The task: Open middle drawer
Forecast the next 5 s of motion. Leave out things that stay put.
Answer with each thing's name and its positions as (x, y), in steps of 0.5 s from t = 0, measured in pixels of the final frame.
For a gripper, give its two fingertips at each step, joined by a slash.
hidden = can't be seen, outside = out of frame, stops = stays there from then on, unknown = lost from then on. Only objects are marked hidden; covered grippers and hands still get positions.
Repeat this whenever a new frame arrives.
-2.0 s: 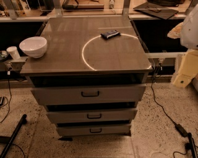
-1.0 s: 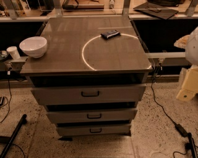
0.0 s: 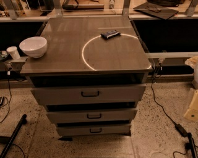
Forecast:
robot gripper: (188, 120)/(186, 63) (189, 127)/(187, 70) (188, 133)/(187, 77) (185, 140)/(185, 86) (180, 145)/(181, 92) (173, 148)/(173, 96) (163, 150)/(161, 99) (157, 153)/(154, 104) (149, 154)/(147, 107) (140, 154)/(139, 109) (131, 154)/(131, 112)

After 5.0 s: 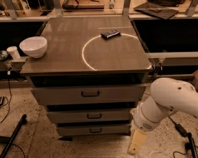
robot gripper: (131, 154)/(131, 112) (128, 153)/(127, 112) (124, 152)/(123, 113) (115, 148)/(116, 113) (112, 146)/(114, 112) (110, 145)/(113, 112) (108, 144)/(112, 112) (107, 145)/(111, 114) (107, 146)/(111, 114) (106, 144)/(110, 114) (103, 142)/(107, 113)

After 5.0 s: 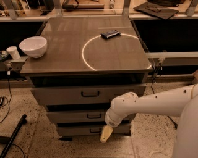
robot gripper: (103, 142)/(107, 113) (100, 140)/(105, 111) (99, 139)/(104, 111) (98, 138)/(103, 110) (98, 138)/(103, 110) (98, 136)/(103, 110) (97, 131)/(101, 107) (97, 131)/(102, 107) (97, 130)/(102, 108) (98, 128)/(102, 109) (100, 124)/(102, 109)

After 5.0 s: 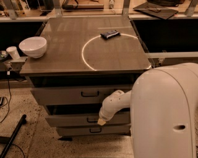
gray drawer with black handle: (92, 116) (92, 116) (92, 116) (92, 117) (92, 119) stops
robot gripper: (100, 124)/(102, 109) (100, 124)/(102, 109) (100, 124)/(102, 109) (101, 126)/(103, 111) (103, 127)/(105, 112) (104, 128)/(106, 113) (106, 127)/(108, 113) (106, 127)/(108, 113) (105, 129)/(108, 112) (103, 131)/(108, 110) (102, 130)/(107, 107)

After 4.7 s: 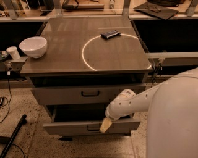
gray drawer with black handle: (92, 119) (92, 119) (92, 119) (92, 119) (92, 119) (92, 119) (92, 119) (92, 120) (92, 122) (92, 123) (92, 125)
robot gripper: (102, 132)/(107, 108) (102, 129)/(107, 107) (104, 124)/(107, 107) (106, 120)/(107, 107) (106, 119)/(108, 108) (105, 119)/(106, 108) (103, 119)/(105, 108) (103, 120)/(104, 110) (105, 123)/(106, 112) (111, 126)/(112, 116) (113, 130)/(114, 118)

